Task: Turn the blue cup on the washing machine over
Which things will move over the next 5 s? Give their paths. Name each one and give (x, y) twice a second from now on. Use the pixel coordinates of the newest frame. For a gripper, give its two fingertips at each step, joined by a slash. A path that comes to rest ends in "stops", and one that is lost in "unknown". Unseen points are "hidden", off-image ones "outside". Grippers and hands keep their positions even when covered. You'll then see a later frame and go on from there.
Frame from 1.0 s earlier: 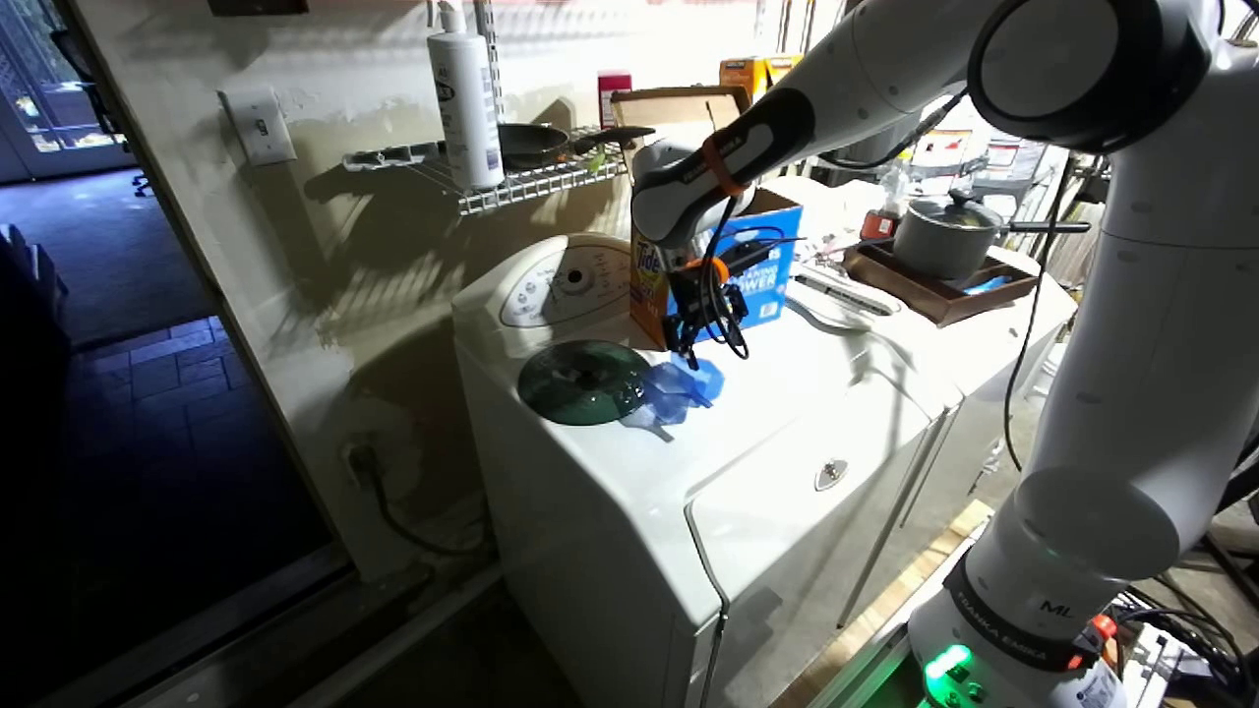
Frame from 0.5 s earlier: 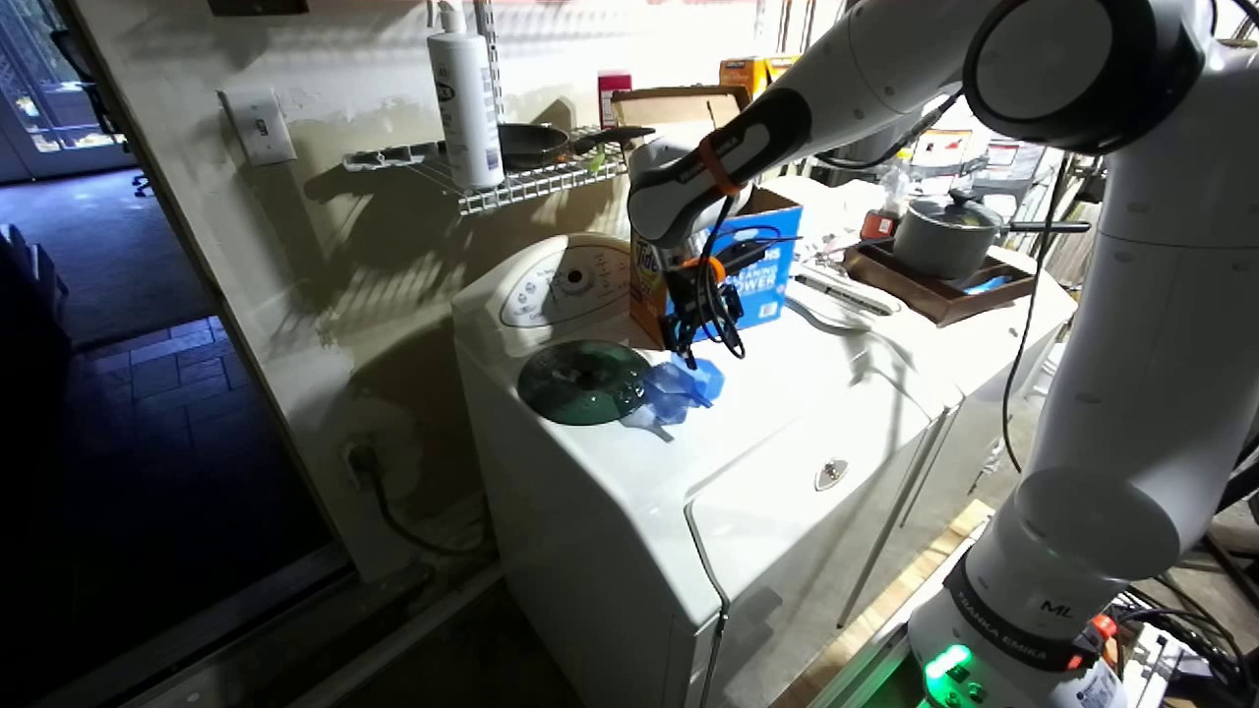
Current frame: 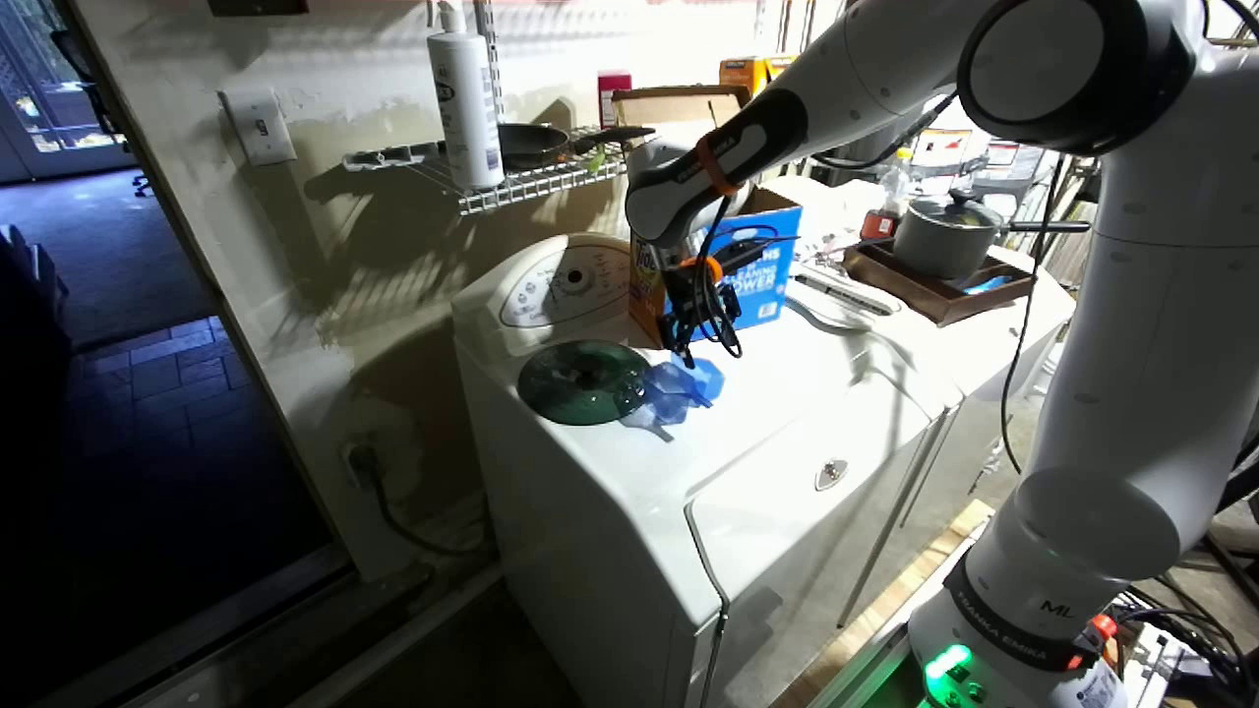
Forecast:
translucent blue cup: (694, 380) (694, 380) (694, 380) (700, 377) (694, 370) (692, 362) (689, 357) (697, 358) (707, 361) (719, 365) (730, 370)
gripper: (730, 345)/(693, 366) (724, 351)/(694, 368) (724, 353)/(696, 370) (716, 363)/(709, 367) (712, 363)/(711, 364) (711, 356)/(709, 357) (709, 353)/(707, 353) (717, 358)/(716, 358) (723, 364)/(722, 364) (741, 366)/(739, 365) (754, 369)/(748, 368)

